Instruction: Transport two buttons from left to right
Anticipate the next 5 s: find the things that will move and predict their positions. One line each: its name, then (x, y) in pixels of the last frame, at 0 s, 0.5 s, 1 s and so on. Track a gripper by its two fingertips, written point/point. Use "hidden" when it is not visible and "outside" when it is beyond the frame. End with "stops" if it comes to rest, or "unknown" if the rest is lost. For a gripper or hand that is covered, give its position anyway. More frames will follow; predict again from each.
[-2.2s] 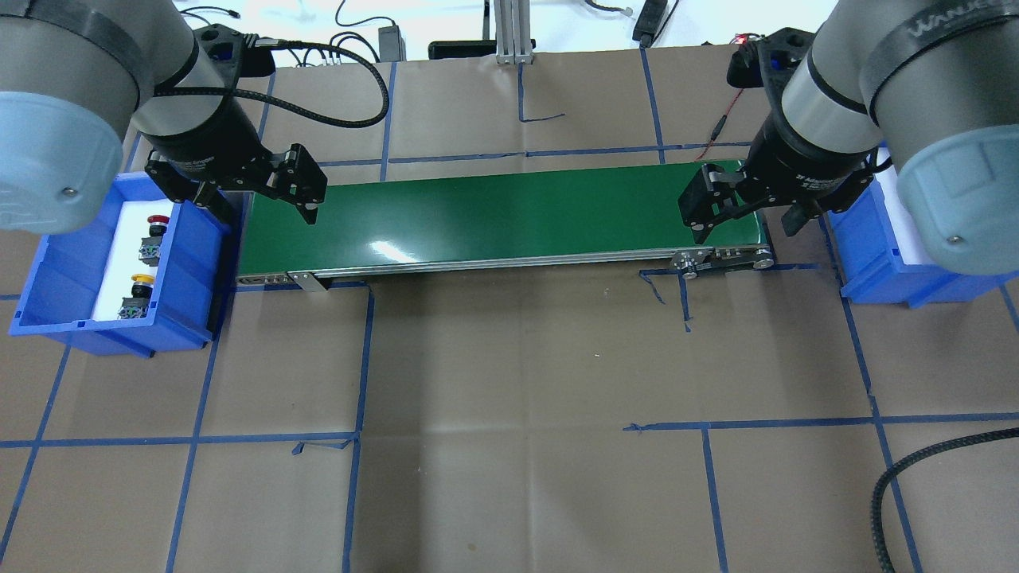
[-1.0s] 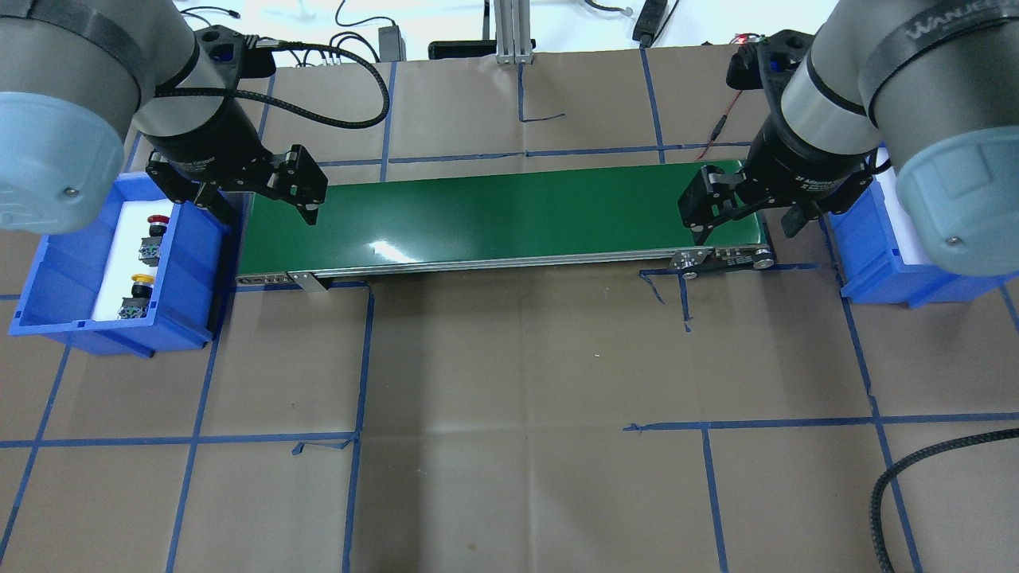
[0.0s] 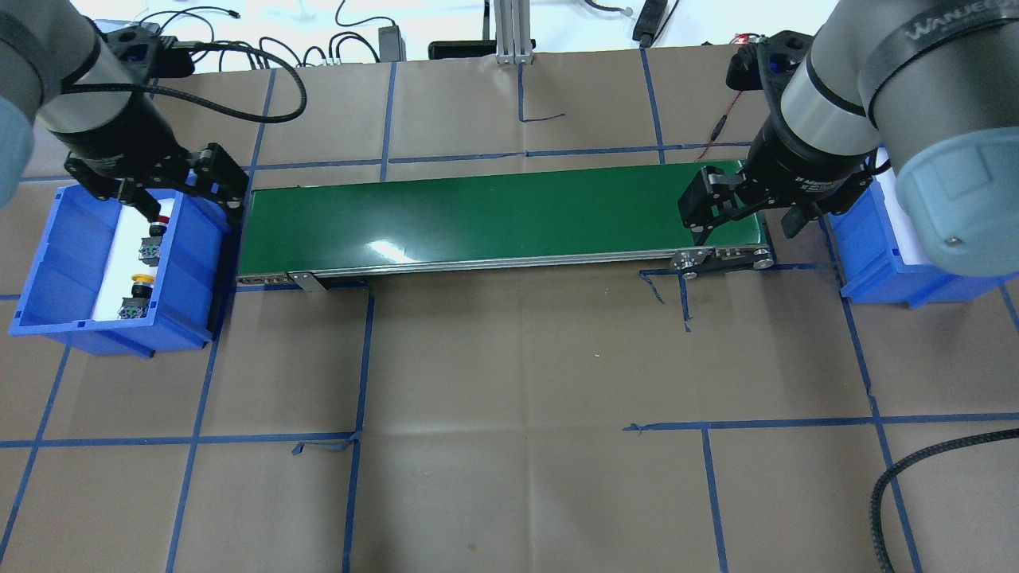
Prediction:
yellow push button: (137, 296) (137, 296) (137, 296) (137, 296) (137, 296) (136, 296) (116, 283) (96, 271) (70, 253) (94, 210) (134, 190)
robot's left gripper: (133, 217)/(209, 217) (51, 227)/(122, 227) (43, 230)/(108, 230) (69, 242)/(129, 242) (95, 282)/(151, 279) (110, 308)/(165, 304) (120, 311)/(162, 308) (121, 304)/(145, 303) (64, 265)/(90, 263) (62, 220)/(90, 218) (180, 194)/(208, 192)

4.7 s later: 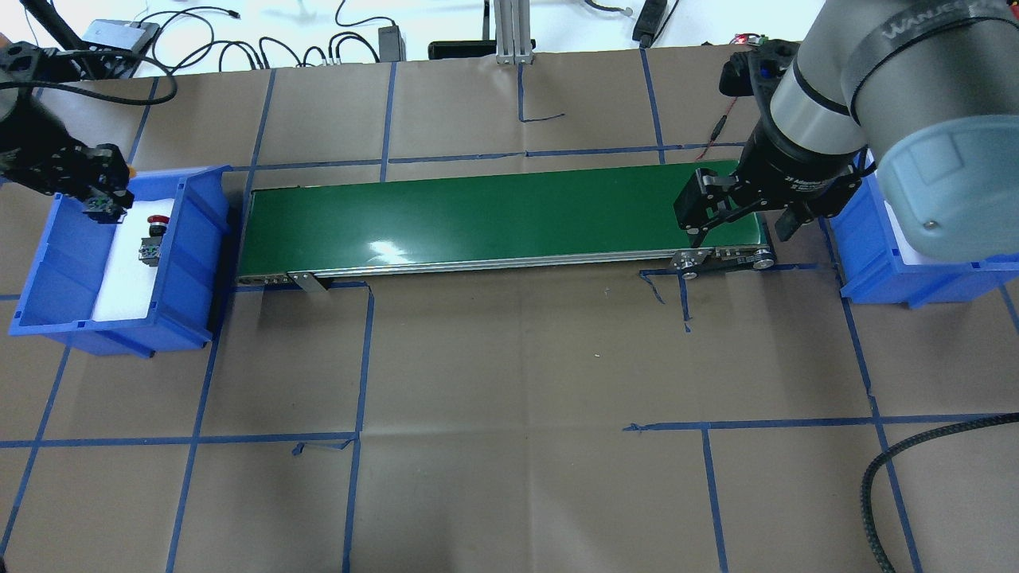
yellow push button: (110, 196) (153, 190) (246, 207) (288, 218) (294, 221) (311, 221) (327, 221) (339, 220) (354, 219) (369, 218) (382, 218)
robot's left gripper: (101, 205)/(128, 203) (214, 200)/(241, 197) (262, 217)/(287, 215) (281, 230)/(305, 227) (288, 232)/(312, 229) (261, 210)/(317, 204) (223, 188)/(287, 181) (179, 167)/(248, 162) (91, 176)/(157, 176) (45, 203)/(108, 204) (62, 209)/(121, 210)

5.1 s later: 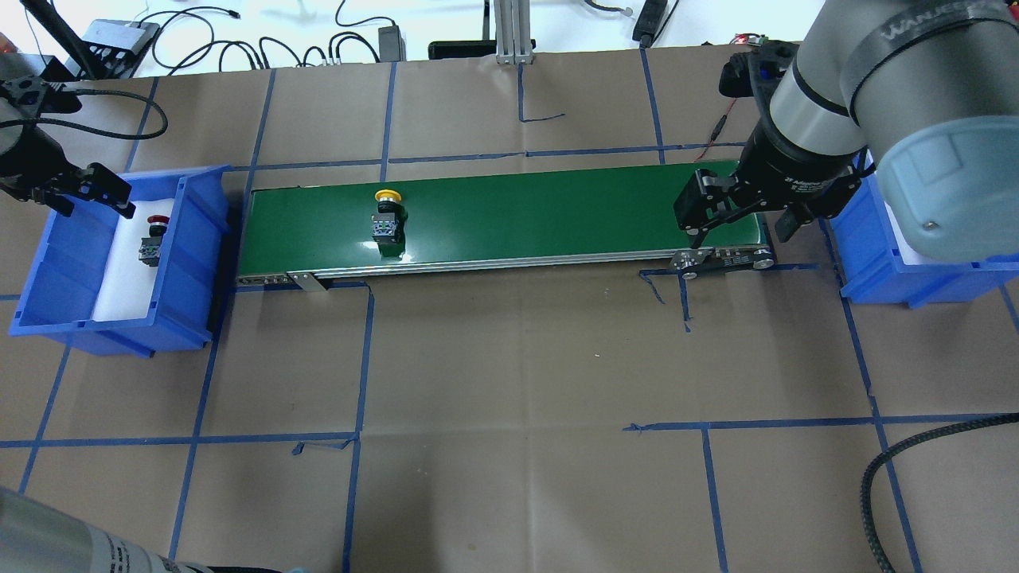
yellow push button: (385, 218) (400, 217) (415, 215) (427, 214) (439, 213) (455, 212) (470, 211) (487, 210) (502, 209) (518, 209) (533, 207)
red push button: (153, 240) (153, 240) (153, 240) (153, 240) (149, 236) (133, 217) (116, 197) (148, 172) (231, 175) (256, 196) (263, 213)
robot's left gripper: (70, 211)/(127, 213) (98, 227)/(152, 228) (116, 233)/(167, 235) (129, 238)/(175, 239) (141, 235)/(164, 236) (103, 208)/(122, 208) (59, 184)/(80, 184) (141, 168)/(163, 165) (229, 165)/(252, 161) (249, 190)/(271, 187) (255, 207)/(277, 205)
robot's right gripper: (695, 241)/(776, 235) (695, 241)/(776, 235) (695, 241)/(776, 235) (695, 241)/(776, 235) (695, 241)/(776, 235) (695, 241)/(776, 235) (696, 241)/(776, 235) (690, 237)/(767, 231) (677, 188)/(748, 183) (666, 167)/(734, 162) (640, 157)/(704, 155)

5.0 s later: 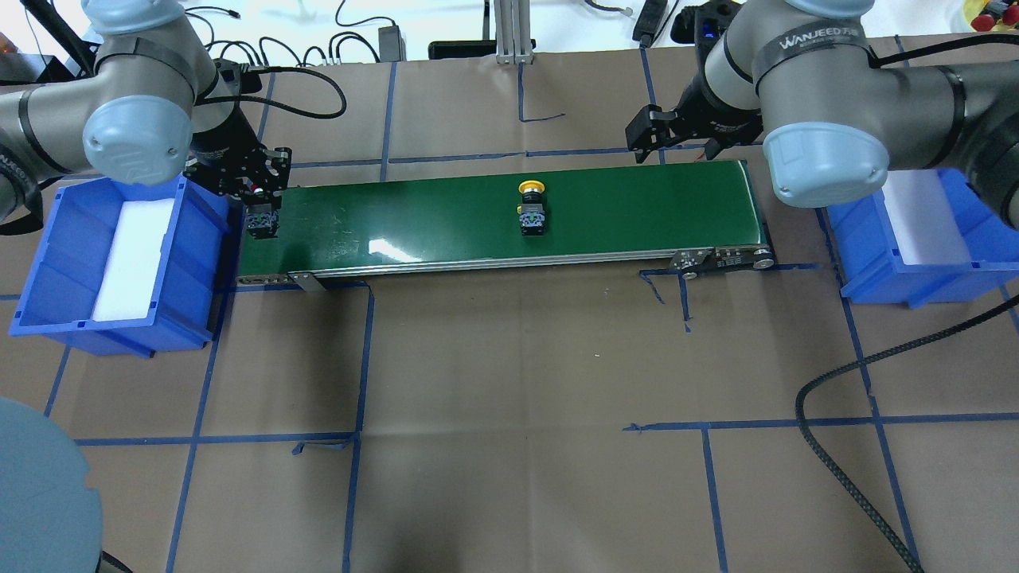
yellow push button: (532, 207) (547, 206) (560, 205) (573, 204) (592, 202) (604, 202) (623, 201) (638, 200) (652, 199) (701, 177) (759, 151)
red push button: (263, 212) (272, 225) (278, 226) (280, 220) (299, 220) (311, 220) (329, 218) (344, 217) (359, 217) (373, 216) (387, 215)
robot's left gripper: (254, 205)/(276, 203) (266, 222)/(286, 221) (272, 222)/(292, 221) (270, 209)/(298, 208) (254, 193)/(312, 190) (249, 191)/(314, 186) (226, 216)/(301, 211) (221, 215)/(298, 211) (224, 205)/(301, 201) stops
robot's right gripper: (643, 157)/(707, 154) (623, 168)/(683, 167) (620, 179)/(679, 179) (619, 183)/(677, 183) (616, 179)/(673, 184) (614, 181)/(670, 188) (613, 188)/(668, 195) (622, 194)/(677, 200) (634, 198)/(691, 202) (653, 199)/(694, 200) (696, 163)/(723, 161)

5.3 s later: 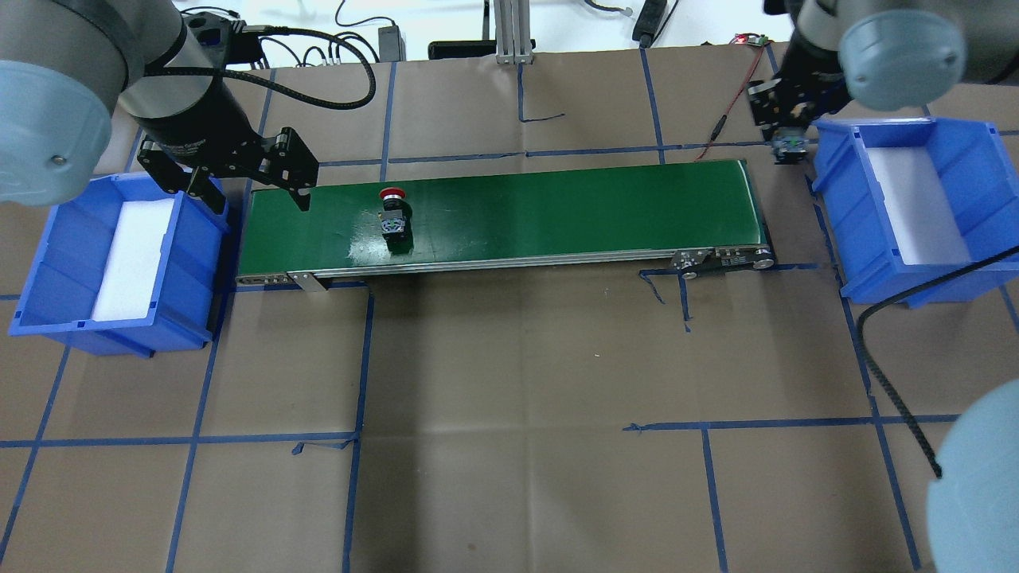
yellow push button: (788, 137) (930, 142) (940, 182) (942, 211) (929, 224) (916, 236) stops
red push button: (395, 215) (409, 215) (423, 214) (437, 213) (451, 212) (465, 210) (477, 210) (489, 209) (501, 209) (522, 206) (536, 205)
robot's right gripper: (777, 134)/(806, 129) (959, 130)/(990, 123) (958, 175)/(985, 167) (919, 215)/(944, 208) (901, 236)/(924, 229) (897, 235)/(936, 224) (922, 201)/(980, 184) (954, 129)/outside (828, 99)/(906, 91) (700, 116)/(771, 115) (667, 135)/(732, 138)

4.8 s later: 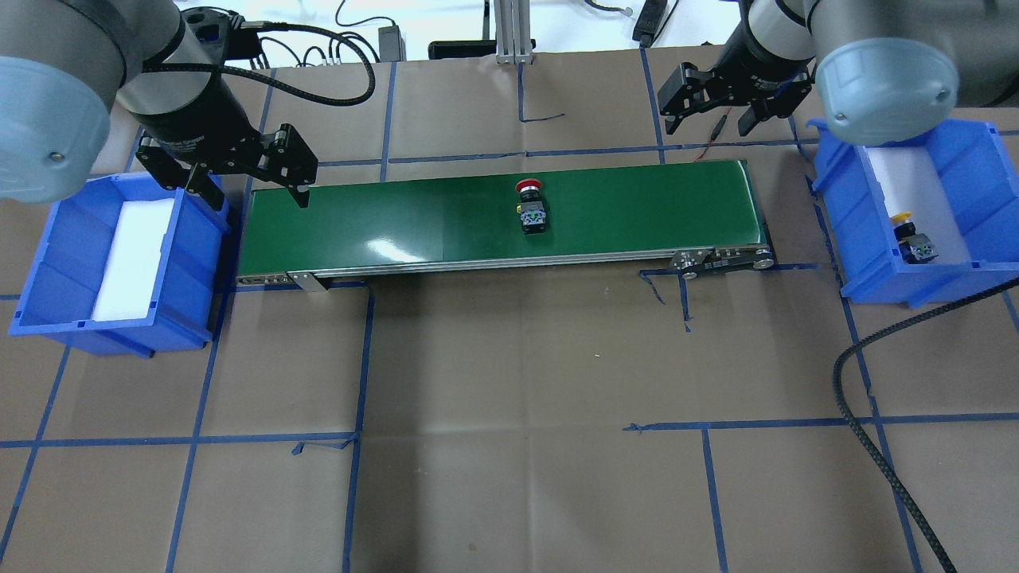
red push button: (532, 205) (543, 205) (557, 204) (571, 203) (590, 202) (609, 201) (624, 199) (640, 198) (656, 197) (670, 197) (688, 196)
robot's right gripper: (671, 129)/(738, 131) (662, 145)/(726, 148) (655, 152)/(716, 155) (642, 151)/(699, 157) (641, 155)/(697, 160) (639, 162)/(694, 169) (634, 167)/(688, 175) (631, 174)/(684, 182) (630, 180)/(682, 187) (647, 189)/(696, 193) (669, 206)/(706, 207)

